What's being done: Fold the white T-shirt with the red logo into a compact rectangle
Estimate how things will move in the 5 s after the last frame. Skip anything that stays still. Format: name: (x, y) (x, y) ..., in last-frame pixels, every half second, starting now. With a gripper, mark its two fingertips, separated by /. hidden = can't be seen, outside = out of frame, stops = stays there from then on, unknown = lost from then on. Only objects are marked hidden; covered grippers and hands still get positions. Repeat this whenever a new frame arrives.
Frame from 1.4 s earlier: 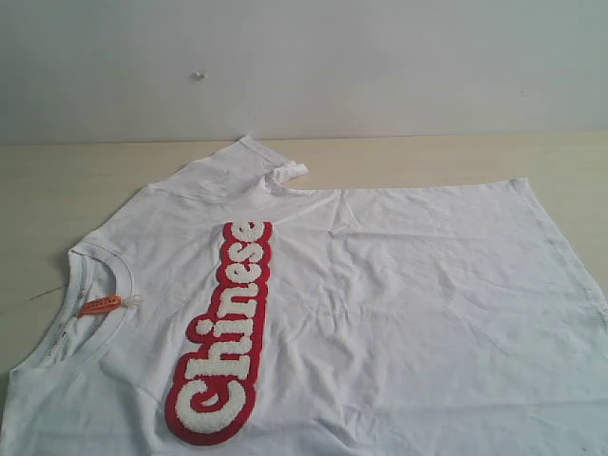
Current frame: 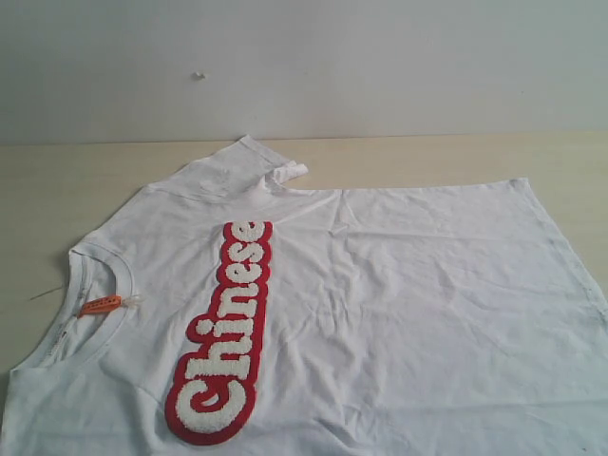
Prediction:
robot's left gripper: outside (48, 117)/(49, 117) (62, 279)/(61, 284) (73, 257)/(58, 339) (82, 236)/(61, 319) (72, 253)/(38, 338) (75, 240)/(49, 324) (85, 257)/(59, 338) (89, 257)/(63, 336) (90, 259)/(61, 339) (71, 275)/(35, 355)
robot's right gripper: outside outside (547, 210)/(557, 188) (573, 301)/(577, 234) (573, 247)/(581, 176) (594, 288)/(573, 230) outside outside/(590, 279) outside/(585, 258) (602, 321)/(576, 269) (601, 321)/(576, 269)

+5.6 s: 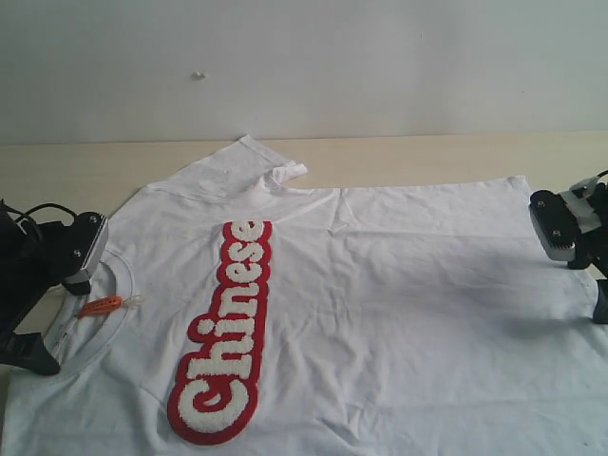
white T-shirt with red logo: (315, 321) (315, 321) (315, 321) (315, 321) (315, 321) (315, 321) (315, 320) (315, 319) (314, 316) (294, 262) (264, 160)
robot's left gripper: (87, 295)/(55, 373) (87, 295)/(56, 372) (86, 294)/(56, 372) (86, 294)/(56, 372) (86, 296)/(56, 373) (86, 296)/(56, 373) (86, 296)/(56, 373) (77, 324)/(75, 329) (76, 320)/(75, 324) (46, 191)/(47, 196) outside
robot's right gripper: (599, 321)/(574, 269) (589, 321)/(568, 269) (587, 321)/(567, 269) (583, 319)/(564, 267) (583, 318)/(564, 267) (582, 318)/(564, 267) (582, 319)/(563, 269) (582, 296)/(581, 291) (579, 293)/(578, 288) (569, 190)/(569, 185) (605, 66)/(606, 58)

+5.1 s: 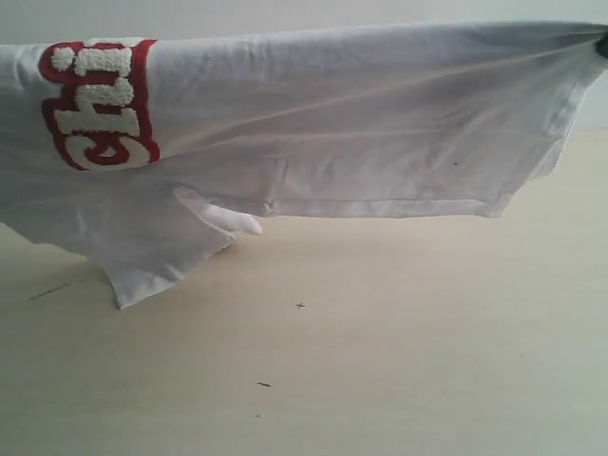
white T-shirt with red logo: (258, 138) (245, 109) (236, 109) (231, 141) (222, 181) (201, 235) (208, 207) (208, 213) (225, 228) (254, 231) (266, 276)
robot's right gripper: (606, 47)/outside outside outside outside (542, 45)/(546, 39) (475, 141)/(478, 137) (469, 144)/(472, 139) (465, 126)/(468, 122) (464, 121)/(468, 118) (505, 58)/(510, 56) (531, 121)/(537, 121)

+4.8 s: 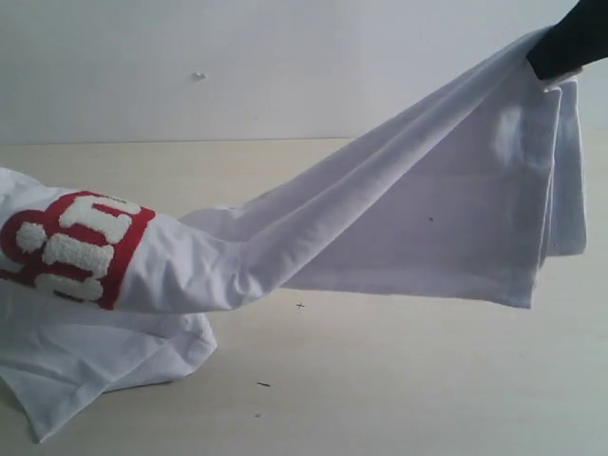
white T-shirt with red logo: (271, 245) (258, 323) (219, 222) (211, 206) (222, 216) (219, 243) (238, 270) (237, 248) (211, 195) (209, 202) (226, 219)
robot's left gripper: outside outside outside outside outside outside outside outside outside (1, 147)/(5, 148) (29, 171)/(32, 172)
robot's right gripper: (532, 64)/(538, 62) (492, 203)/(497, 203) (454, 144)/(458, 142) (450, 152)/(454, 150) (458, 145)/(462, 145) (502, 202)/(507, 204) (509, 171)/(516, 172) (492, 203)/(497, 203) (462, 145)/(466, 143) (456, 142)/(461, 141) (434, 112)/(438, 113)

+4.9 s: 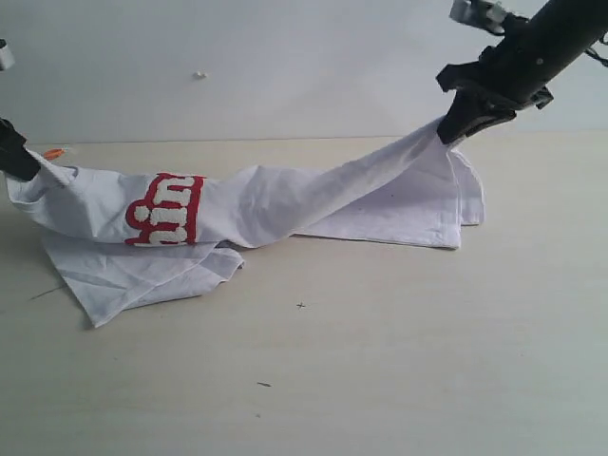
white T-shirt with red logo: (228, 217) (218, 228) (254, 253) (271, 289) (245, 283) (213, 247) (216, 242) (220, 237) (217, 240) (219, 241) (224, 249)
robot's left gripper: (30, 173)/(33, 174) (21, 179)/(24, 180) (20, 169)/(23, 169) outside outside outside (2, 176)/(15, 179) (11, 199)/(24, 203) (13, 204)/(25, 207) (19, 212)/(31, 215) (22, 187)/(34, 187)
robot's right gripper: (439, 133)/(444, 134) (434, 146)/(439, 148) (431, 169)/(437, 170) (440, 154)/(446, 155) (430, 225)/(435, 226) (441, 130)/(446, 130) (422, 136)/(427, 136) (427, 80)/(459, 109) (477, 102)/(486, 110) (437, 215)/(437, 215) (445, 244)/(445, 244)

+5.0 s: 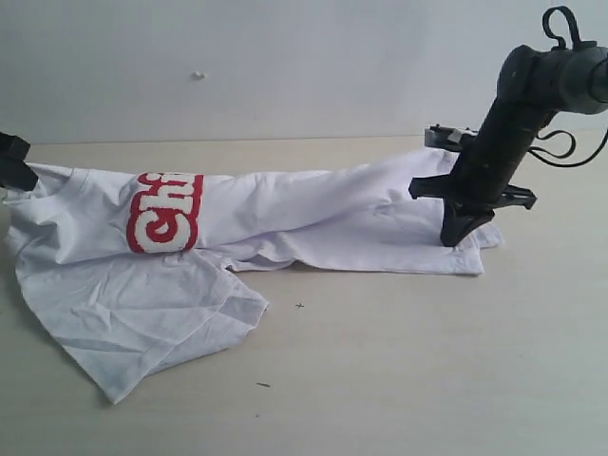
white T-shirt with red logo: (224, 249) (231, 273) (224, 273) (216, 281) (217, 283) (217, 283) (217, 283) (215, 298) (222, 320) (230, 331) (230, 326)
robot's left gripper: (22, 187)/(34, 187) (7, 202)/(21, 196) (3, 141)/(30, 104) outside/(10, 80) outside/(8, 101) (121, 316)/(142, 318) (82, 376)/(107, 389) (112, 372)/(134, 388) outside (126, 312)/(144, 326) (128, 286)/(149, 297)
robot's right gripper: (445, 244)/(445, 244) (504, 303)/(504, 303) (505, 295)/(506, 295) (518, 295)/(518, 294) (491, 229)/(491, 229) (466, 268)/(466, 268) (466, 277)/(466, 277) (466, 277)/(466, 277) (472, 297)/(472, 297) (482, 305)/(482, 305) (481, 304)/(482, 304)

